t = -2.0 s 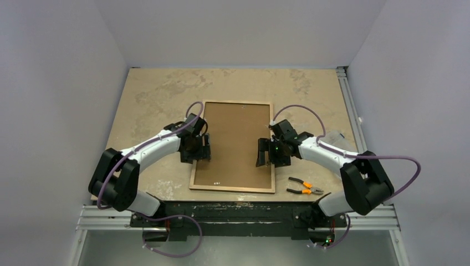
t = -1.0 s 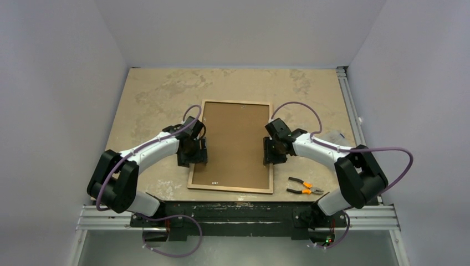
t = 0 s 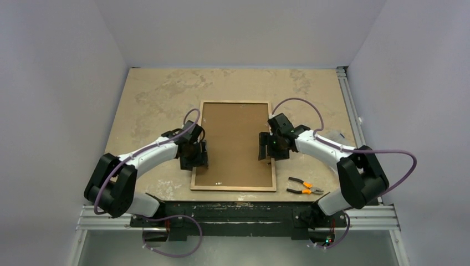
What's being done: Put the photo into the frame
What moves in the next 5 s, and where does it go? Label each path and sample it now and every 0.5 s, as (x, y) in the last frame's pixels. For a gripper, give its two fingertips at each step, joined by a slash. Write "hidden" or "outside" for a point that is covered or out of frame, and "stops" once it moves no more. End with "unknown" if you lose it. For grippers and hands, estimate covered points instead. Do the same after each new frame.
robot's left gripper: (195, 170)/(207, 167) (199, 175)/(213, 174) (197, 162)/(212, 158) (198, 153)/(211, 150) (199, 154)/(211, 151) (198, 148)/(211, 144) (197, 131)/(209, 126) (196, 128)/(206, 125) (202, 126)/(204, 125) (200, 131)/(209, 129) (200, 152)/(212, 147)
robot's right gripper: (259, 158)/(273, 159) (263, 160)/(277, 161) (265, 142)/(282, 145) (263, 130)/(278, 132) (272, 127)/(274, 127) (268, 128)/(278, 129) (266, 135)/(280, 139) (265, 138)/(279, 141) (265, 137)/(278, 141) (265, 139)/(279, 143) (266, 150)/(279, 153)

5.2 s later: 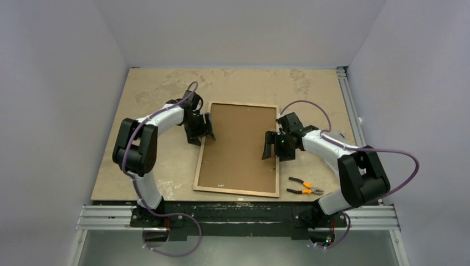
robot's left gripper: (203, 145)/(215, 140) (210, 125)/(223, 121) (188, 171)/(200, 166) (196, 169)/(201, 166) (191, 149)/(194, 148) (185, 154)/(200, 149) (196, 169)/(208, 161) (196, 155)/(209, 147) (187, 155)/(201, 149) (186, 162)/(200, 156) (187, 161)/(201, 155)
robot's right gripper: (262, 158)/(276, 160) (256, 168)/(272, 169) (254, 163)/(271, 164) (255, 160)/(272, 161) (276, 141)/(291, 146) (283, 141)/(301, 146) (286, 133)/(302, 139) (283, 148)/(299, 153) (283, 148)/(300, 153) (282, 147)/(296, 149) (292, 147)/(293, 147)

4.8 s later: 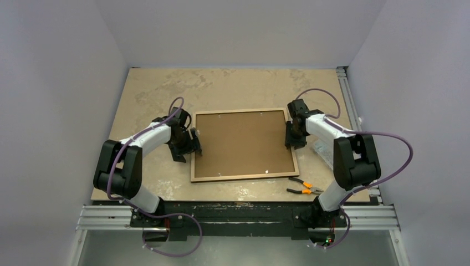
picture frame with photo: (243, 145) (242, 140) (242, 140) (245, 140) (247, 140) (247, 138) (247, 138) (247, 138) (247, 139) (246, 138) (233, 138)
robot's left gripper: (187, 161)/(201, 155) (187, 161)/(201, 155) (189, 160)/(202, 154) (190, 160)/(202, 155) (198, 166)/(211, 161) (197, 139)/(211, 134) (195, 128)/(208, 125) (200, 125)/(204, 124) (200, 125)/(202, 125) (188, 127)/(203, 120) (194, 142)/(210, 137)
robot's right gripper: (289, 147)/(294, 148) (290, 147)/(292, 147) (290, 145)/(291, 146) (286, 144)/(292, 145) (282, 138)/(296, 141) (281, 137)/(296, 141) (281, 137)/(296, 141) (281, 137)/(296, 141) (281, 137)/(296, 141) (281, 138)/(295, 141) (258, 147)/(272, 149)

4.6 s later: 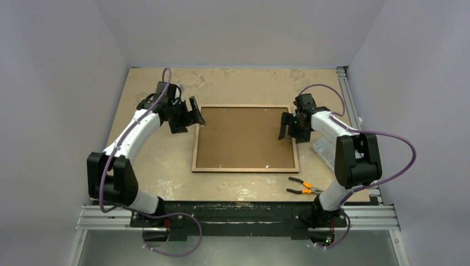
picture frame with photo: (245, 138) (228, 138) (217, 137) (215, 138) (210, 137) (205, 134) (202, 134) (200, 132) (201, 131) (202, 129) (204, 128)
robot's left gripper: (189, 130)/(204, 123) (197, 144)/(215, 141) (199, 149)/(219, 152) (204, 152)/(222, 161) (215, 153)/(231, 169) (220, 161)/(232, 178) (215, 157)/(218, 160) (215, 155)/(217, 156) (217, 151)/(219, 153) (216, 153)/(218, 155) (216, 157)/(218, 159)
robot's right gripper: (279, 138)/(293, 142) (252, 147)/(266, 148) (250, 158)/(263, 157) (257, 163)/(258, 163) (258, 158)/(258, 158) (254, 150)/(255, 150) (252, 147)/(253, 147) (246, 140)/(259, 141) (247, 134)/(256, 140) (243, 133)/(244, 134) (243, 136)/(245, 137)

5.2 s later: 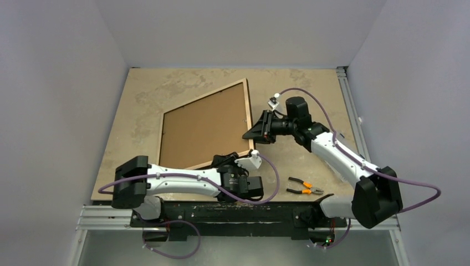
picture frame with photo: (206, 127) (206, 126) (207, 122) (207, 118) (208, 118) (210, 121) (213, 129) (205, 130) (187, 124) (209, 108) (225, 108)
robot's left gripper: (217, 157)/(220, 160) (217, 155)/(220, 158) (212, 150)/(216, 154) (201, 150)/(206, 154) (200, 155)/(203, 160) (199, 156)/(202, 161) (193, 152)/(197, 157) (191, 144)/(205, 156) (180, 130)/(203, 145) (194, 142)/(217, 154) (204, 158)/(227, 168)
robot's right gripper: (245, 136)/(246, 138) (247, 125)/(252, 133) (265, 104)/(276, 103) (268, 113)/(275, 89) (244, 130)/(238, 99) (210, 143)/(198, 119) (209, 135)/(207, 131) (215, 143)/(213, 138) (214, 131)/(213, 125) (238, 106)/(240, 103) (263, 118)/(265, 118)

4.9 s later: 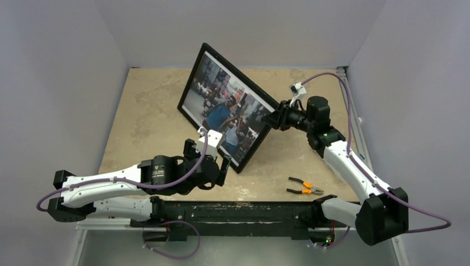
picture frame with photo: (225, 107) (225, 112) (224, 121) (225, 125) (226, 127) (226, 129) (223, 138) (223, 139) (223, 139) (232, 137) (240, 135)
robot's left gripper: (203, 157)/(226, 167) (215, 166)/(236, 173) (224, 167)/(244, 173) (229, 167)/(249, 174) (231, 170)/(249, 176) (238, 171)/(254, 176) (258, 174)/(273, 181) (240, 146)/(257, 150) (210, 135)/(226, 133) (205, 138)/(222, 136) (203, 144)/(220, 141)
robot's right gripper: (262, 118)/(264, 118) (267, 124)/(269, 125) (267, 134)/(273, 137) (278, 133)/(291, 137) (278, 132)/(292, 136) (268, 142)/(281, 149) (264, 129)/(276, 135) (264, 143)/(277, 146) (266, 152)/(270, 153) (271, 143)/(273, 143) (287, 134)/(289, 134)

